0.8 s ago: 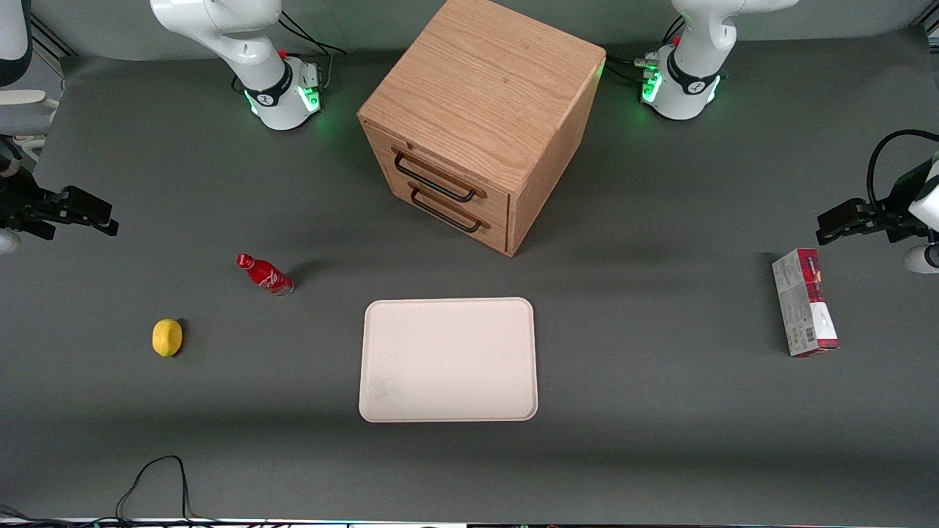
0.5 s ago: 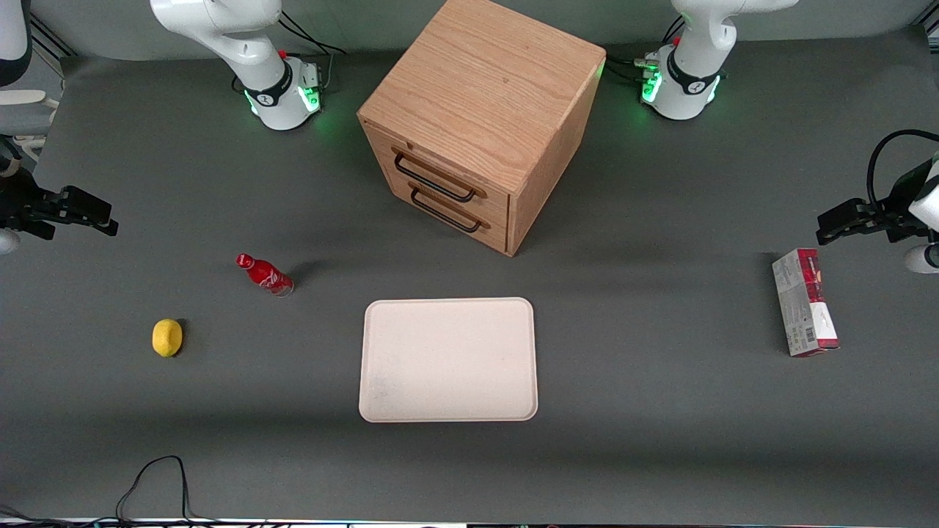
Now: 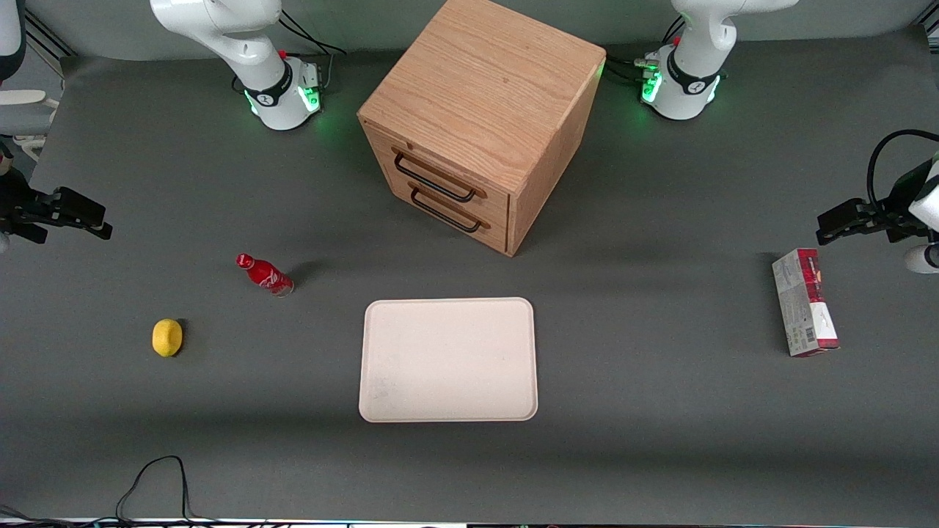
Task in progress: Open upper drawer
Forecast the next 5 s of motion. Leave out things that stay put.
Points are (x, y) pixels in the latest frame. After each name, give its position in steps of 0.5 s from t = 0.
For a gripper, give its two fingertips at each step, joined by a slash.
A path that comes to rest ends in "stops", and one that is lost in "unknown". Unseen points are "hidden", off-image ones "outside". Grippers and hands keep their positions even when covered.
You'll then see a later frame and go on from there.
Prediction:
gripper: (48, 239)/(107, 235) (108, 274)/(169, 262) (252, 264)/(306, 237) (365, 226)/(405, 189) (385, 220)/(417, 179) (386, 207)/(412, 163) (388, 209)/(413, 165) (402, 220)/(425, 178) (413, 222)/(435, 182) (412, 226)/(434, 186) (405, 238)/(428, 200)

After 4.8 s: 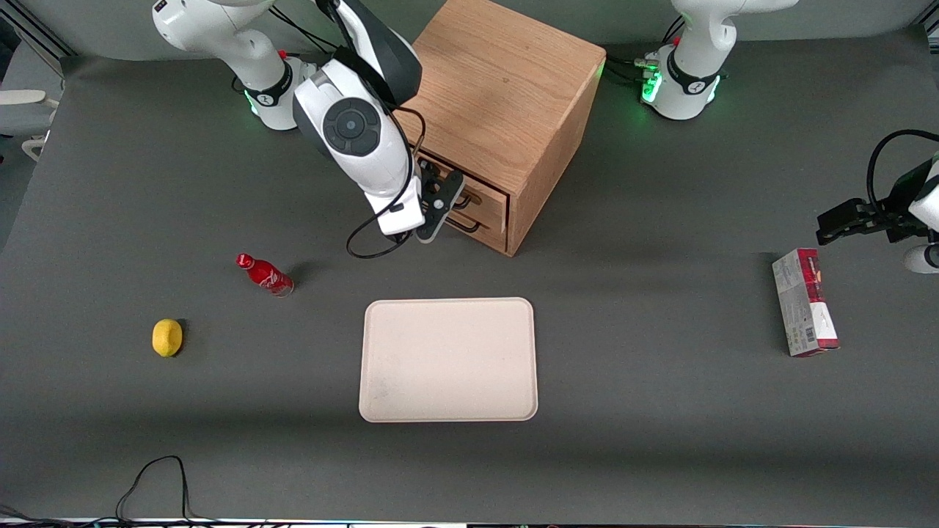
wooden upper drawer with black handle: (468, 128) (456, 144) (445, 161) (430, 183) (419, 199) (410, 212) (404, 221) stops
gripper: (408, 231)/(431, 193) (399, 243)/(424, 205) (380, 264)/(405, 225) (364, 287)/(391, 248) (347, 306)/(377, 268) (338, 319)/(368, 281) (323, 333)/(352, 295) (321, 334)/(350, 295) (285, 332)/(320, 288) (187, 289)/(242, 257) (100, 268)/(163, 258)

